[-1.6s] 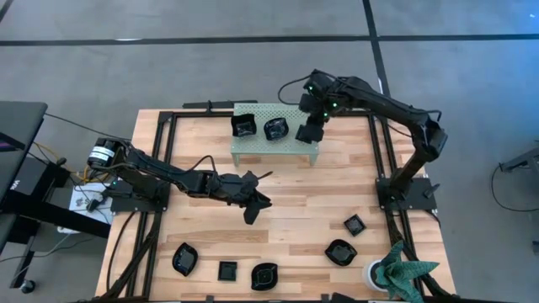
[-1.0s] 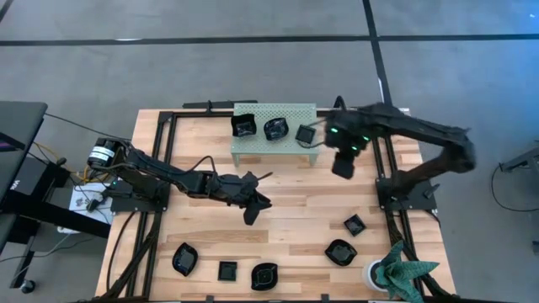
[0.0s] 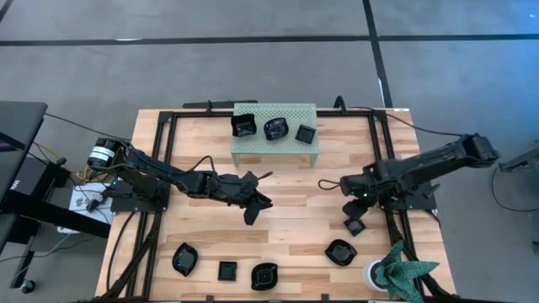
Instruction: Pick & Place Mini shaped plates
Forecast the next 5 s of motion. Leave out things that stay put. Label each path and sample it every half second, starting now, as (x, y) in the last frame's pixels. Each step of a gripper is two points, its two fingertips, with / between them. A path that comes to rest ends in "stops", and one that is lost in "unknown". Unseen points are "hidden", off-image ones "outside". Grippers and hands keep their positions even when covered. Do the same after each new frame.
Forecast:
black square mini plate: (355, 225) (355, 225) (349, 218) (328, 178) (312, 147) (306, 133) stops
robot's left gripper: (271, 202)/(272, 205) (271, 202)/(272, 206) (271, 202)/(272, 206) (271, 201)/(272, 205) (272, 201)/(273, 205) (272, 201)/(273, 205) (272, 201)/(273, 205) (272, 201)/(273, 205) (272, 204)/(273, 208) (271, 213)/(271, 217) (271, 209)/(272, 214)
robot's right gripper: (357, 213)/(360, 210) (357, 220)/(360, 217) (351, 219)/(351, 219) (320, 179)/(320, 179) (310, 132)/(310, 132) (307, 127)/(307, 127) (307, 123)/(307, 123) (308, 120)/(308, 116) (310, 143)/(310, 137) (335, 203)/(334, 197) (342, 233)/(341, 228)

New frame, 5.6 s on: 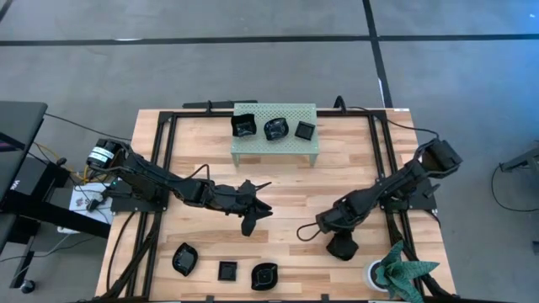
black leaf-shaped mini plate: (342, 247) (339, 254) (318, 224) (280, 127) (281, 116) (276, 123) stops
robot's right gripper: (339, 241)/(339, 236) (338, 243)/(338, 242) (316, 213)/(316, 212) (289, 119)/(289, 119) (290, 113)/(290, 113) (287, 119)/(287, 119) (286, 118)/(288, 116) (296, 107)/(297, 107) (283, 111)/(283, 110) (280, 113)/(282, 110) (278, 116)/(279, 113)

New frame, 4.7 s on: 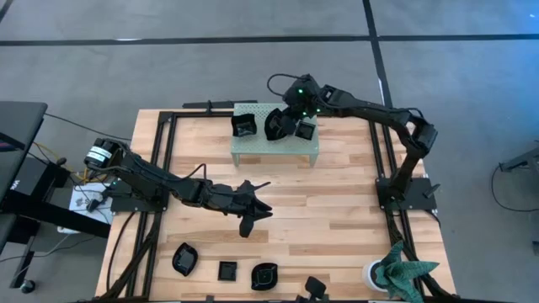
black leaf-shaped mini plate: (276, 123) (276, 125) (278, 126) (278, 133) stops
black leaf-shaped mini plate: (264, 276) (264, 276) (264, 276) (264, 276) (264, 276) (264, 276) (264, 276) (264, 277) (263, 278) (275, 219) (271, 135)
robot's left gripper: (272, 210)/(272, 214) (272, 210)/(272, 214) (272, 210)/(272, 214) (271, 213)/(271, 218) (269, 223)/(268, 228) (263, 234)/(263, 241) (262, 261)/(263, 267) (261, 263)/(262, 269) (260, 266)/(260, 267) (274, 214)/(274, 214) (258, 129)/(258, 129)
robot's right gripper: (279, 117)/(281, 114) (279, 114)/(279, 114) (284, 112)/(284, 112) (283, 118)/(285, 117) (283, 129)/(284, 126) (295, 165)/(295, 160) (295, 181)/(294, 176) (295, 188)/(294, 183) (295, 189)/(294, 185) (301, 188)/(300, 183) (313, 179)/(312, 174)

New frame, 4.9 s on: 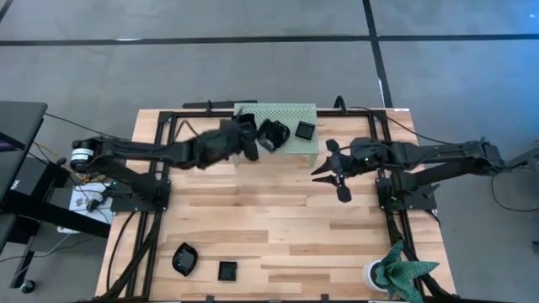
black square mini plate: (227, 271) (227, 271) (227, 271) (227, 271) (227, 271) (227, 271) (227, 271) (227, 271) (243, 257) (254, 241) (264, 226)
robot's left gripper: (260, 134)/(260, 134) (262, 131)/(263, 131) (261, 129)/(263, 130) (272, 173)/(273, 176) (237, 239)/(240, 241) (219, 264)/(223, 266) (215, 264)/(219, 266) (217, 266)/(221, 268) (236, 255)/(236, 255) (255, 220)/(255, 220) (262, 214)/(262, 214)
robot's right gripper: (312, 181)/(311, 176) (312, 179)/(311, 174) (312, 178)/(311, 173) (307, 181)/(306, 176) (292, 178)/(291, 173) (278, 198)/(276, 191) (271, 211)/(266, 200) (272, 209)/(267, 199) (276, 218)/(272, 211) (284, 234)/(279, 229) (278, 226)/(273, 220)

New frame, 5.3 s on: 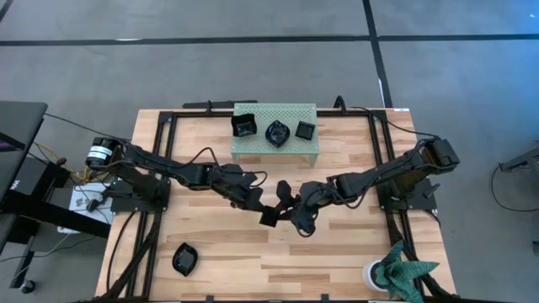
black square mini plate: (269, 217) (269, 213) (272, 211) (291, 194) (315, 138) (306, 129) stops
robot's right gripper: (275, 220)/(271, 215) (275, 218)/(272, 215) (278, 218)/(276, 216) (294, 202)/(292, 200) (306, 139)/(307, 136) (303, 133)/(304, 130) (305, 131)/(307, 124) (299, 143)/(301, 134) (304, 135)/(306, 128) stops

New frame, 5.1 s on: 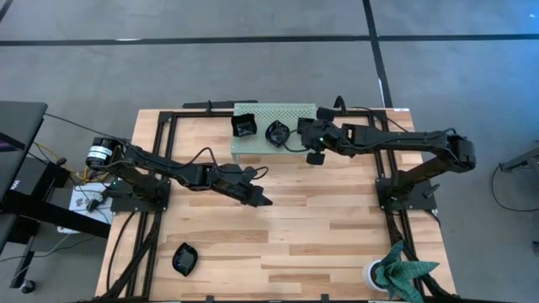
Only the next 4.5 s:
black leaf-shaped mini plate: (184, 259) (184, 259) (184, 259) (184, 259) (184, 259) (187, 258) (200, 253) (213, 248) (248, 224) (268, 214)
robot's left gripper: (269, 203)/(272, 204) (266, 216)/(268, 218) (241, 234)/(244, 236) (215, 246)/(218, 246) (199, 256)/(203, 257) (196, 257)/(199, 258) (195, 257)/(197, 258) (209, 254)/(209, 254) (248, 227)/(248, 227) (258, 223)/(258, 223)
robot's right gripper: (306, 134)/(308, 127) (296, 163)/(296, 156) (294, 175)/(294, 168) (293, 172)/(293, 165) (289, 176)/(289, 169) (287, 176)/(287, 169) (286, 176)/(285, 169) (278, 179)/(277, 173) (275, 200)/(272, 194) (280, 211)/(276, 205)

